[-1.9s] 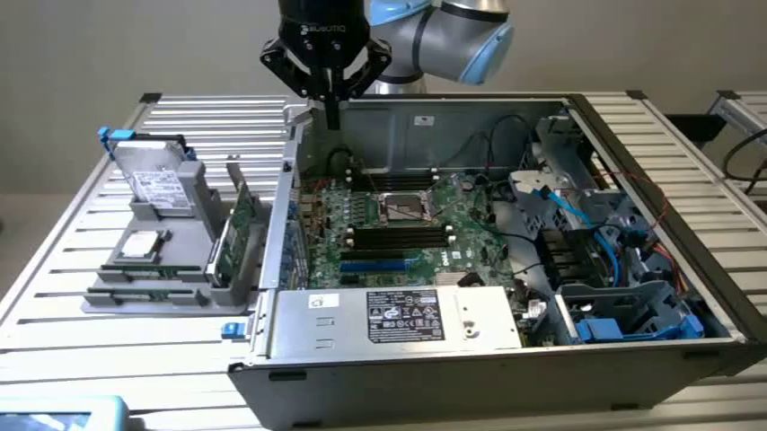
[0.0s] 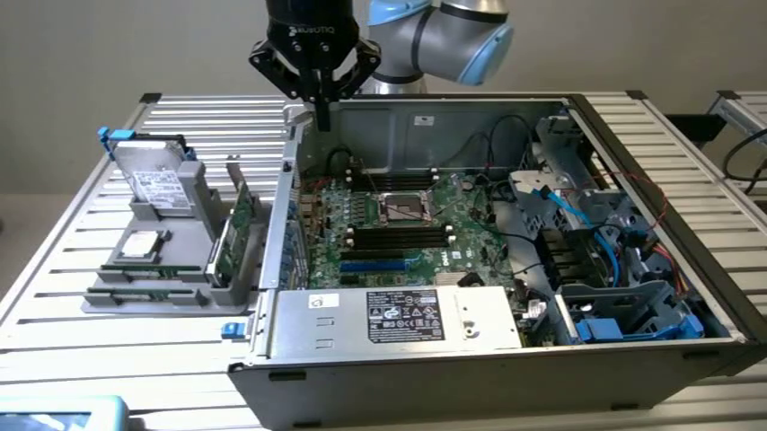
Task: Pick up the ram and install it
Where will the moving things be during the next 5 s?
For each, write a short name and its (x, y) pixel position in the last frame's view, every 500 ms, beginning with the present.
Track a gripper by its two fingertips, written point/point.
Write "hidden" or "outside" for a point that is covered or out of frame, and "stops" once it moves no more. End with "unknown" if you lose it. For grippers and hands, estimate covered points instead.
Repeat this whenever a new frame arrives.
gripper: (322, 127)/(321, 127) (306, 128)/(305, 128) (290, 130)/(289, 130) (273, 133)/(273, 133) (262, 140)/(261, 140) (253, 148)/(252, 148) (240, 155)/(240, 155) (223, 159)/(223, 159) (207, 164)/(207, 164) (191, 167)/(190, 167) (177, 169)/(177, 169)

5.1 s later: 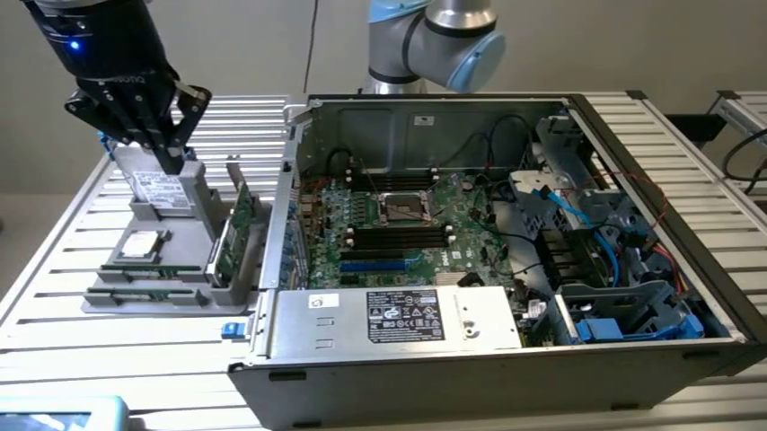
gripper: (176, 170)/(175, 170) (169, 172)/(168, 172) (158, 176)/(157, 176) (150, 183)/(149, 183) (138, 186)/(138, 186) (126, 188)/(125, 188) (116, 190)/(115, 190) stops

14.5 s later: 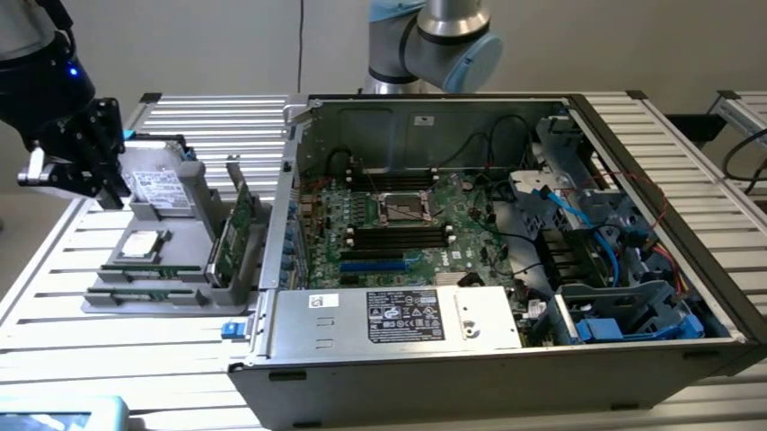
gripper: (120, 197)/(114, 207) (122, 196)/(111, 214) (119, 204)/(108, 222) (119, 216)/(108, 235) (122, 222)/(112, 241) (127, 228)/(117, 247) (130, 234)/(120, 253) (134, 241)/(124, 260) (138, 247)/(129, 266) (141, 253)/(132, 271) (144, 258)/(135, 277)

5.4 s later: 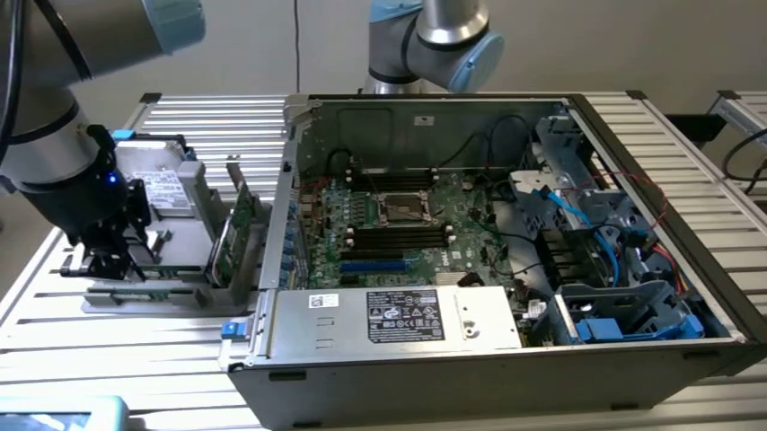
green RAM stick: (143, 295) (143, 295) (143, 295) (143, 295) (143, 295) (143, 295) (143, 295) (140, 289) (136, 282) (129, 271) (121, 261)
gripper: (145, 264)/(137, 283) (148, 269)/(140, 288) (152, 274)/(143, 293) (155, 278)/(147, 296) (157, 281)/(149, 299) (158, 283)/(151, 301) (158, 287)/(153, 299) (153, 290)/(153, 292) (147, 282)/(146, 283) (139, 271)/(138, 273) (132, 260)/(131, 262)

